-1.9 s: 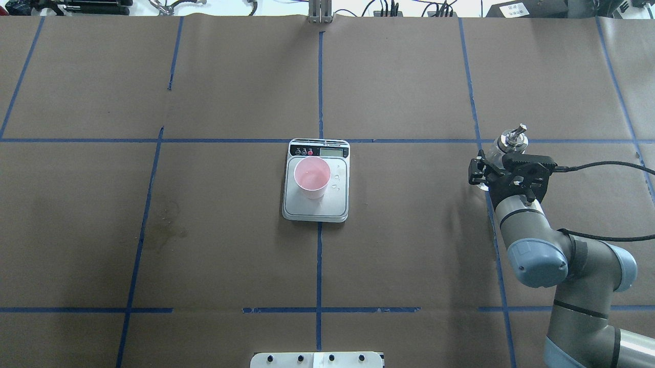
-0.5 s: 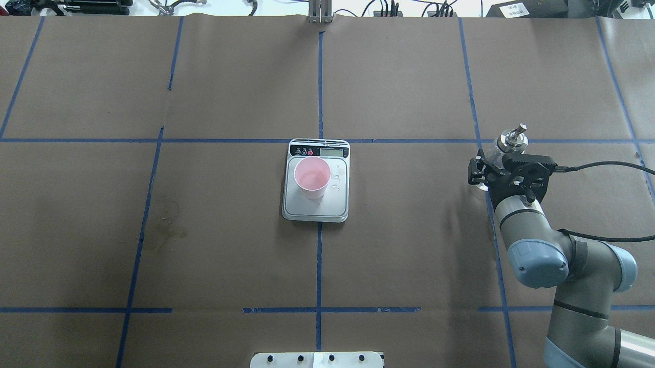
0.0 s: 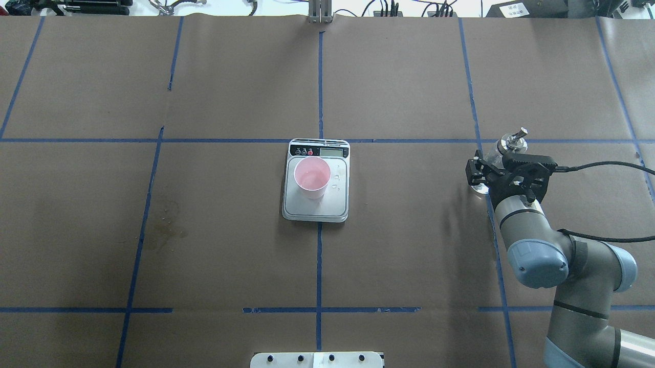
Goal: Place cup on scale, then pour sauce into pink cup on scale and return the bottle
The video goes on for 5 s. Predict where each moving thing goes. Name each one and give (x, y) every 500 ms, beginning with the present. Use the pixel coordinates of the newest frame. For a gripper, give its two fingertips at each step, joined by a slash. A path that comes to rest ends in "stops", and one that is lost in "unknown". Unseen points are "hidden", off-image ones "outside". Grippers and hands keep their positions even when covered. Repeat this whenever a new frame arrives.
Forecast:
robot's right gripper: (479, 153)/(511, 156) (477, 153)/(513, 156) (475, 156)/(514, 159) (483, 167)/(523, 169) (488, 186)/(529, 187) (522, 189)/(568, 189) (552, 168)/(603, 167) (604, 133)/outside outside outside outside

